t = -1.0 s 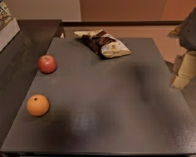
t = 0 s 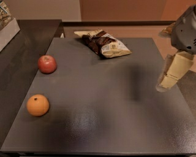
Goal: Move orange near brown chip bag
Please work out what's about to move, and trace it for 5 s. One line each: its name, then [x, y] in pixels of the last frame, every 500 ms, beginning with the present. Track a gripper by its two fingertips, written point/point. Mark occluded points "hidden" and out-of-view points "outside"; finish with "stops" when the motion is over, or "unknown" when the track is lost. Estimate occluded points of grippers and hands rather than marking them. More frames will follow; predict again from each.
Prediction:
orange: [38, 105] [38, 105] [38, 105] [38, 105] [38, 105] [38, 105] [38, 105] [38, 105] [38, 105] [52, 93] [67, 81]
robot gripper: [160, 89]/[161, 35] [134, 95]/[137, 41] [108, 101]/[113, 47] [84, 108]/[91, 54] [65, 116]/[74, 62] [50, 125]/[58, 70] [43, 133]/[48, 77] [38, 133]/[42, 84] [36, 119]/[38, 93] [50, 105]/[54, 82] [64, 90]/[69, 72]

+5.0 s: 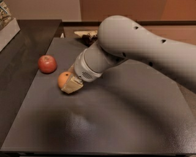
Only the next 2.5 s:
orange: [67, 81] [87, 71] [104, 64] [114, 60] [117, 60] [118, 60]
robot gripper: [64, 90]/[69, 72] [83, 81]/[89, 63] [100, 72]/[106, 57] [110, 68]/[116, 54] [113, 67]/[119, 54] [113, 67]/[119, 54]

